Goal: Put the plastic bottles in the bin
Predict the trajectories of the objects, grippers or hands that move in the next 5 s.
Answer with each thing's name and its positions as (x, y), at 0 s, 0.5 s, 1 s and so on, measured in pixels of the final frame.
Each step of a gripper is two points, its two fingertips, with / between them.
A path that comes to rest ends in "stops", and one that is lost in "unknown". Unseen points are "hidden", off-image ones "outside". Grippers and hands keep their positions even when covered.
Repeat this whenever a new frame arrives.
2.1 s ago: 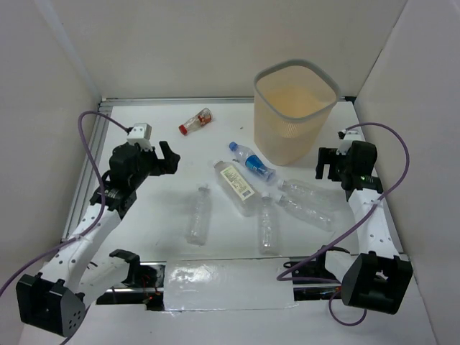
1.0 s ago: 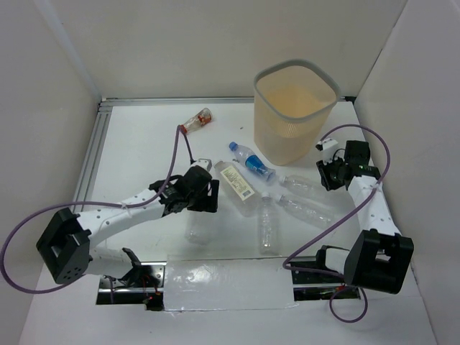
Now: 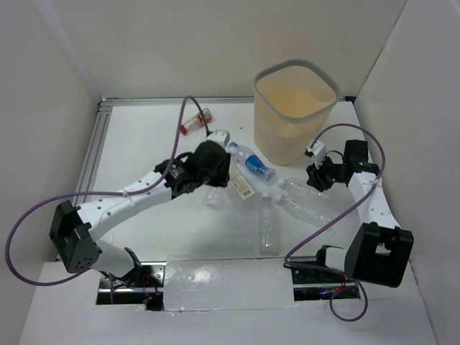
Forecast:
clear plastic bottle: (218, 180) (280, 89) (287, 64) (295, 81) hidden hidden hidden hidden hidden hidden hidden
clear plastic bottle: (307, 192) (307, 190) (306, 191) (307, 191) (309, 182) (304, 143) (288, 77) (281, 104) (284, 116) stops
clear plastic bottle: (268, 224) (268, 224) (268, 224) (268, 224) (268, 224) (268, 224) (268, 224) (268, 224) (268, 224) (274, 198) (288, 118)
clear plastic bottle: (305, 212) (305, 212) (305, 212) (305, 214) (305, 217) (304, 218) (305, 218) (308, 219) (310, 220) (312, 221) (309, 223)
robot's left gripper: (217, 175)/(228, 178) (274, 86)/(286, 90) (281, 64)/(291, 64) (278, 81)/(300, 83) (219, 125)/(244, 129) (232, 209)/(252, 222) (245, 219)/(264, 232) (258, 224)/(277, 238) (253, 225)/(271, 237) (264, 212)/(278, 220) (278, 107)/(295, 112)
robot's right gripper: (307, 183)/(312, 176) (306, 192)/(314, 180) (305, 199)/(315, 186) (304, 198)/(315, 184) (307, 203)/(313, 192) (313, 161)/(318, 143) (285, 93)/(296, 76) (299, 90)/(321, 74) (326, 129)/(339, 119) (339, 175)/(344, 172) (324, 206)/(335, 192)

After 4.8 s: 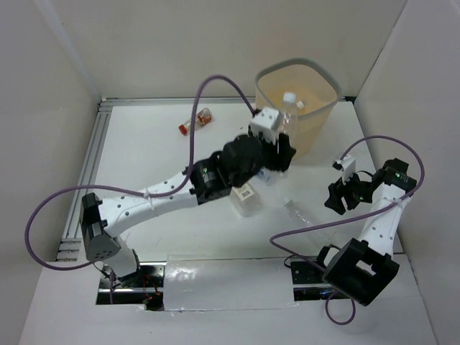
clear plastic bottle: (286, 132) (291, 86) (298, 83) (303, 116) (303, 116) (303, 116) (301, 116) (297, 116) (295, 117) stops
clear plastic bottle: (309, 223) (308, 222) (307, 222) (309, 221) (312, 210) (304, 178) (284, 123) (285, 111) (285, 117) (285, 122) (285, 122)
robot's left gripper: (278, 142)/(295, 149) (283, 69)/(299, 71) (286, 78)/(311, 80) (244, 86)/(271, 90) (199, 186)/(223, 185) (215, 194)/(239, 191) (219, 199)/(242, 196) (226, 196)/(249, 193) (230, 191)/(252, 187) (230, 191)/(253, 185) (206, 185)/(229, 175)
robot's right gripper: (325, 204)/(336, 192) (315, 209)/(324, 194) (306, 208)/(319, 191) (291, 214)/(304, 199) (297, 212)/(304, 203) (280, 161)/(284, 147) (268, 94)/(280, 79) (282, 64)/(308, 49) (303, 98)/(324, 81) (295, 182)/(308, 164) (272, 199)/(280, 181)

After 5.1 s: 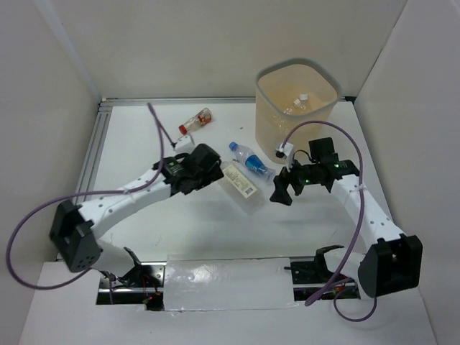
large bottle with cream label: (239, 185) (237, 185) (235, 186) (221, 157) (270, 55) (295, 101) stops
bottle with blue label and cap: (252, 162) hidden hidden (252, 162) (252, 162) (252, 162) (252, 162) (253, 160) (253, 160) (252, 153) (253, 122)
robot's left gripper: (196, 185)/(218, 174) (163, 205)/(184, 193) (160, 207)/(182, 196) (167, 199)/(190, 190) (189, 185)/(211, 179) (228, 170)/(248, 160) (243, 175)/(261, 163) (249, 176)/(265, 163) (253, 174)/(266, 158) (258, 168)/(261, 165) (250, 143)/(253, 142)
robot's right gripper: (270, 199)/(279, 181) (239, 191)/(253, 175) (231, 191)/(246, 179) (216, 167)/(225, 152) (273, 63)/(294, 53) (301, 69)/(326, 62) (340, 120)/(343, 119) (328, 145)/(331, 144) (322, 154)/(329, 150) (318, 161)/(327, 157) (309, 192)/(311, 189)

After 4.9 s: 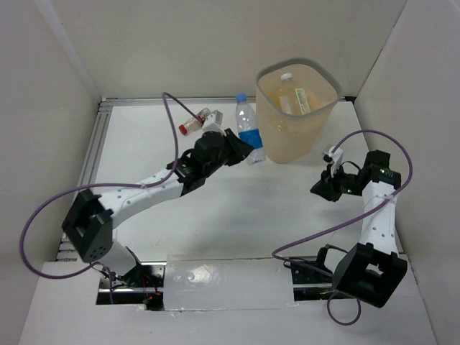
bottle with blue label and cap: (249, 129) (290, 55) (305, 89) (311, 103) stops
small bottle with red cap: (195, 121) (195, 121) hidden (195, 121) (196, 121) (196, 121) (198, 120) (199, 119) (204, 116) (242, 87) (286, 81)
robot's left gripper: (249, 148)/(252, 147) (290, 75)/(293, 75) (281, 81)/(300, 79) (184, 89)/(199, 87) (181, 123)/(199, 128) (184, 124)/(201, 130) (180, 116)/(198, 121) (184, 123)/(199, 128) (195, 129)/(204, 132) (228, 96)/(240, 102) (275, 91)/(286, 96)
robot's right gripper: (310, 189)/(312, 188) (301, 203)/(308, 188) (300, 203)/(309, 188) (286, 190)/(292, 181) (287, 192)/(297, 182) (291, 192)/(301, 184) (295, 193)/(305, 185) (295, 194)/(305, 187) (294, 193)/(303, 185) (291, 190)/(291, 190) (291, 188)/(295, 185)

